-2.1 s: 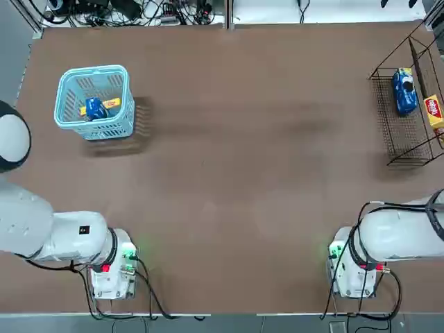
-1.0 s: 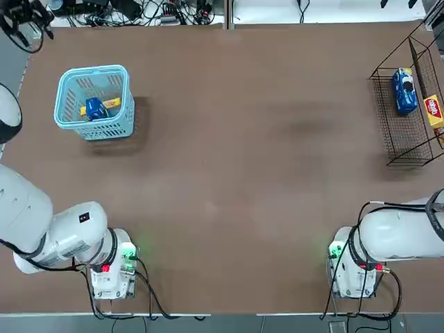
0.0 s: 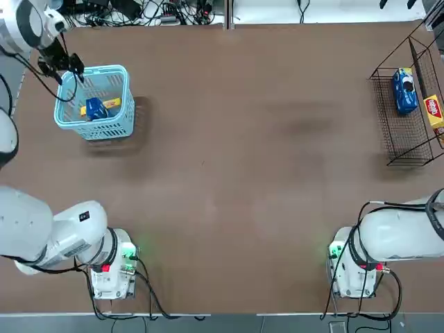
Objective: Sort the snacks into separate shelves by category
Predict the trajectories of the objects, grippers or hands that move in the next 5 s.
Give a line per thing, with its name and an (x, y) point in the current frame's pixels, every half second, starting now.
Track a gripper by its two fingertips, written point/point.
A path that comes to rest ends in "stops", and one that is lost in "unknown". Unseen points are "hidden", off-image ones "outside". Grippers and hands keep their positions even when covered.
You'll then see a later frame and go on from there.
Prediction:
blue cookie pack: (98, 112) (98, 112) (98, 112) (97, 111) (90, 102) (94, 70) (139, 61) (194, 80) (234, 105) (255, 128) (253, 129)
left gripper: (61, 84)/(83, 80) (74, 97)/(94, 93) (83, 107)/(100, 101) (84, 107)/(99, 102) (77, 93)/(88, 89) (75, 52)/(90, 48) (122, 40)/(138, 36) (182, 61)/(198, 59) (226, 91)/(240, 90) (248, 119)/(262, 119) (247, 120)/(261, 120)
right gripper: (382, 8)/(409, 8) (381, 9)/(408, 9) (381, 9)/(408, 9) (381, 9)/(408, 9) (381, 9)/(408, 9) (381, 9)/(408, 9) (381, 9)/(408, 9) (381, 9)/(408, 9) (380, 8)/(408, 9) (377, 8)/(405, 9) (371, 9)/(397, 10)

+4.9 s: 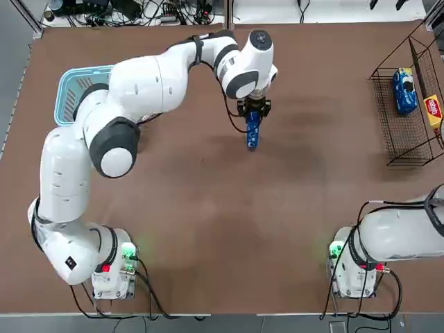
left gripper: (247, 120)/(261, 120) (248, 120)/(263, 120) (222, 85)/(242, 84) (189, 41)/(215, 38) (148, 36)/(177, 25) (99, 39)/(112, 28) (90, 57)/(98, 46) (91, 79)/(98, 68) (93, 101)/(97, 89) (96, 111)/(99, 98) (98, 117)/(100, 102)
right gripper: (371, 9)/(398, 10) (369, 10)/(395, 10) (345, 12)/(371, 14) (316, 15)/(340, 19) (269, 50)/(292, 52) (254, 81)/(276, 82) (250, 94)/(272, 94) (249, 104)/(271, 103) (249, 113)/(271, 111) (248, 117)/(270, 115) (247, 118)/(269, 116)

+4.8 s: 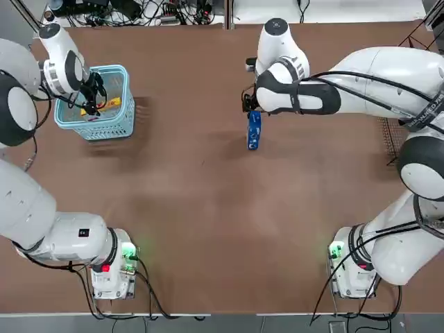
blue cookie pack: (254, 130) (254, 130) (254, 130) (254, 130) (254, 130) (255, 130) (261, 126) (288, 114) (332, 111) (375, 107) (393, 111)
yellow wafer box: (102, 112) (102, 112) (102, 112) (102, 113) (102, 114) (100, 107) (96, 90) (98, 71) (143, 66) (188, 62) (219, 81)
left gripper: (98, 116)/(100, 101) (98, 118)/(99, 104) (99, 116)/(100, 106) (100, 115)/(100, 108) (101, 114)/(101, 108) (100, 108)/(99, 101) (96, 93)/(94, 84) (99, 74)/(97, 65) (144, 70)/(143, 61) (189, 67)/(189, 56) (220, 85)/(220, 76)
right gripper: (248, 118)/(270, 116) (247, 119)/(269, 117) (247, 121)/(268, 118) (247, 122)/(267, 120) (248, 123)/(265, 121) (250, 122)/(264, 121) (255, 117)/(269, 116) (280, 103)/(295, 102) (322, 100)/(337, 98) (363, 97)/(379, 94) (380, 102)/(395, 99)

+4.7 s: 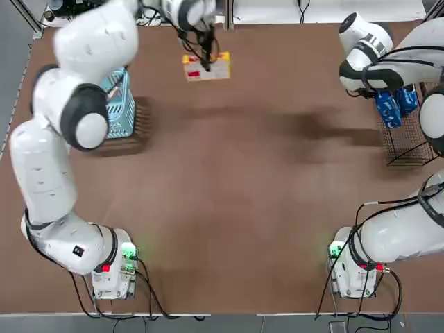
blue cookie pack: (388, 108) (396, 112) (404, 116) (406, 119) (407, 122) (406, 126) (405, 125) (404, 123) stops
yellow wafer box: (207, 67) (228, 91) (248, 114) (253, 118) stops
left gripper: (208, 71)/(207, 61) (229, 95)/(228, 86) (249, 119)/(248, 111) (253, 121)/(253, 112) (254, 120)/(254, 109) (243, 104)/(243, 92) (210, 61)/(210, 47) outside outside outside (65, 19)/(105, 21)
right gripper: (375, 98)/(391, 96) (384, 105)/(398, 101) (393, 113)/(406, 107) (397, 118)/(409, 111) (398, 122)/(411, 115) (398, 125)/(412, 118) (394, 125)/(413, 116) (378, 116)/(402, 112) (342, 96)/(364, 100) (307, 79)/(328, 88) (292, 66)/(306, 86)

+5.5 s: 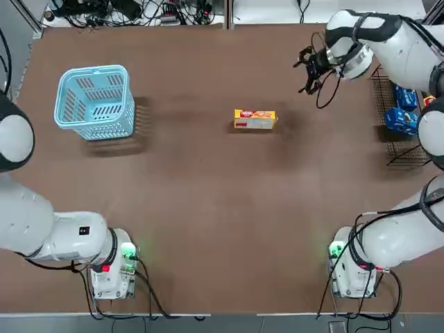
right gripper: (293, 66)/(299, 92) (294, 78)/(299, 105) (291, 79)/(293, 105) (288, 81)/(288, 106) (285, 88)/(285, 113) (282, 96)/(283, 121) (279, 101)/(281, 126) (276, 102)/(278, 127) (273, 103)/(276, 122) (273, 107)/(275, 114) (275, 105)/(277, 112)

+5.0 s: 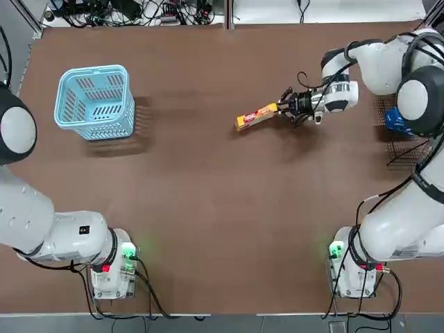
yellow wafer box: (257, 117) (269, 106) (308, 96) (346, 86) (375, 71) (398, 53) (421, 34) (427, 32) (426, 43) (426, 51) (427, 52)
right gripper: (275, 105)/(277, 112) (285, 85)/(289, 92) (314, 72)/(319, 75) (344, 59)/(350, 59) (367, 44)/(374, 42) (386, 28)/(395, 25) (405, 12)/(415, 8) (411, 12)/(422, 8) (413, 22)/(425, 18) (416, 29)/(427, 26) (418, 29)/(429, 26)

